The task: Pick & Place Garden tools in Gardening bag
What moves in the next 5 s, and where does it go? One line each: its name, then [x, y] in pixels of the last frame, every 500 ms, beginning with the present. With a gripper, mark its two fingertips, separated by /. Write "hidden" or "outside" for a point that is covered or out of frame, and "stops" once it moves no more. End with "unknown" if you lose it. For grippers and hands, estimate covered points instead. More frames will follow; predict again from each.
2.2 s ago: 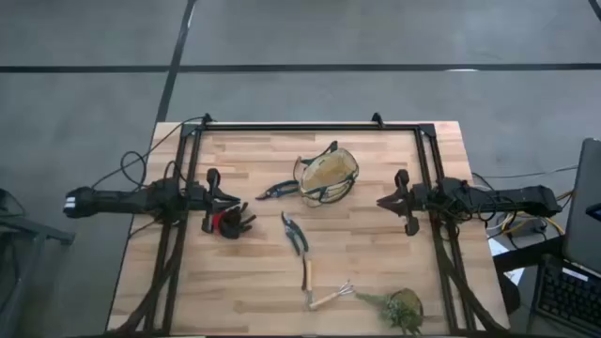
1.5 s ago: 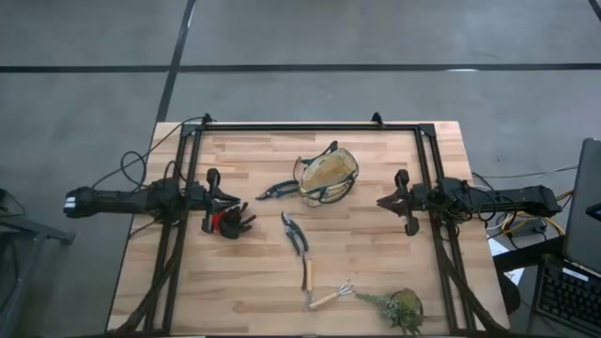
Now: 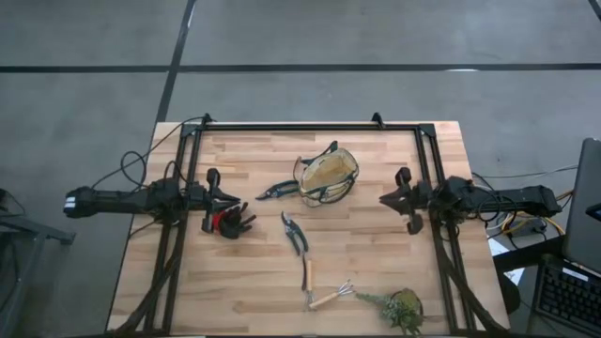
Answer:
robot's left gripper: [243, 202]/[243, 204] [243, 202]/[243, 204] [243, 202]/[243, 204] [240, 192]/[240, 193] [244, 189]/[244, 193] [243, 215]/[243, 222] [241, 230]/[241, 236] [238, 231]/[239, 238] [229, 223]/[230, 230] [219, 221]/[219, 228] [222, 223]/[223, 224]
robot's right gripper: [380, 201]/[380, 199] [380, 199]/[380, 197] [378, 202]/[377, 200] [372, 204]/[372, 203] [368, 202]/[368, 201] stops

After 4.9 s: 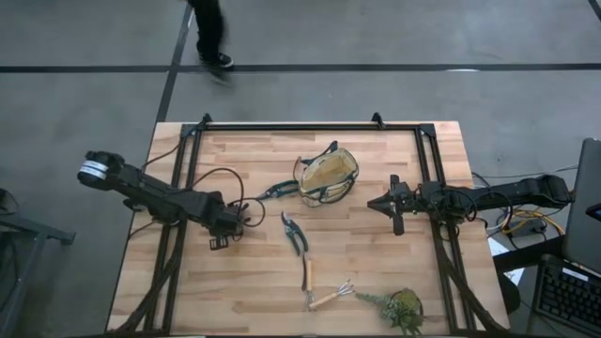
black and red glove: [228, 218] [246, 210] [267, 194] [311, 161] [331, 161] [335, 164] [335, 167] stops
robot's left gripper: [221, 222]/[222, 225] [238, 218]/[238, 218] [258, 204]/[258, 204] [308, 167]/[308, 167] [332, 168]/[332, 168] [332, 170]/[333, 170] [326, 169]/[332, 174] [324, 177]/[329, 185] [310, 201]/[311, 212] [305, 230]/[305, 241] [292, 230]/[291, 241]

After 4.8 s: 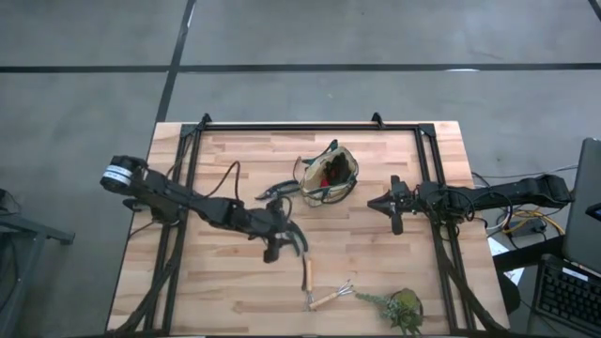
teal pruning shears: [294, 234] [294, 234] [294, 234] [294, 234] [295, 231] [300, 220] [300, 209] [291, 198] [296, 183] [308, 171] [312, 171]
robot's left gripper: [296, 230]/[295, 241] [292, 233]/[290, 244] [300, 241]/[296, 252] [300, 243]/[296, 253] [299, 241]/[298, 244] [314, 226]/[314, 229] [312, 204]/[313, 207] [299, 194]/[301, 197] [304, 174]/[305, 177] [313, 166]/[315, 169] [317, 167]/[319, 170]

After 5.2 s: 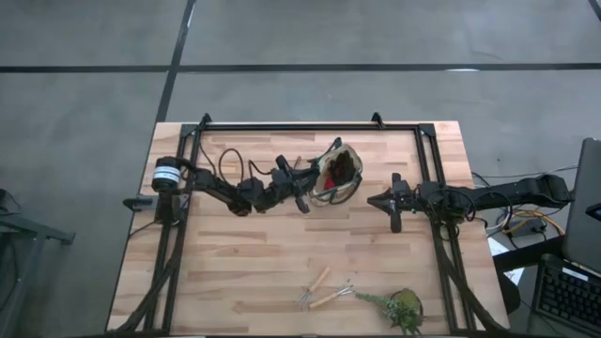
black and red glove: [340, 170] [340, 170] [338, 170] [334, 175] [334, 177] [334, 178] [330, 183] [320, 185] [308, 192] [295, 195] [294, 195]
beige and green gardening bag: [335, 175] [335, 175] [334, 175] [333, 179] [330, 181] [330, 183] [326, 186] [315, 190] [303, 195] [291, 198] [288, 198]
teal pruning shears: [314, 171] [315, 171] [315, 173] [314, 188] [313, 194] [310, 195] [304, 195] [292, 196] [279, 196] [265, 197] [261, 195]
robot's left gripper: [318, 168]/[319, 172] [320, 174]/[322, 178] [319, 176]/[321, 180] [322, 192]/[323, 195] [322, 199]/[323, 203] [320, 200]/[321, 204] [308, 196]/[309, 199] [302, 202]/[302, 206] [285, 208]/[285, 211] [269, 205]/[268, 209] [268, 198]/[269, 204]

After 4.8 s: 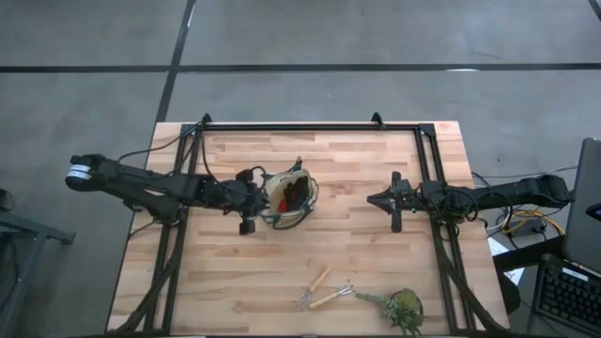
robot's left gripper: [269, 201]/[269, 206] [264, 185]/[267, 196] [247, 147]/[258, 157] [253, 147]/[262, 153] [266, 168]/[273, 174] [271, 175]/[277, 181] [273, 177]/[278, 184] [272, 177]/[278, 183] [271, 177]/[276, 184] stops

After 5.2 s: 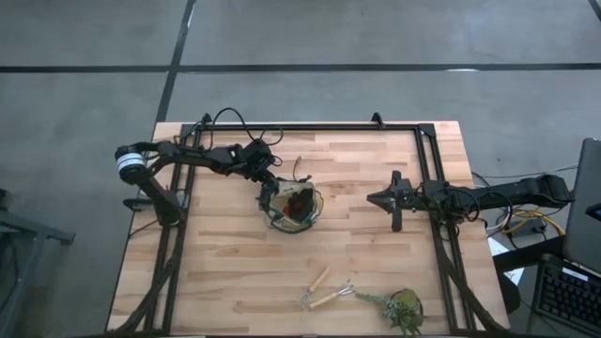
black and red glove: [299, 206] [299, 208] [299, 212] [300, 217] stops
beige and green gardening bag: [292, 207] [293, 207] [293, 210] [292, 216] [292, 218] stops
robot's left gripper: [270, 174]/[276, 181] [272, 176]/[277, 184] [274, 178]/[279, 185] [281, 182]/[285, 189] [268, 158]/[277, 164] [274, 178]/[281, 185] [275, 179]/[281, 187] [281, 183]/[285, 191] [280, 183]/[285, 191] [275, 180]/[281, 189] [276, 179]/[281, 188]

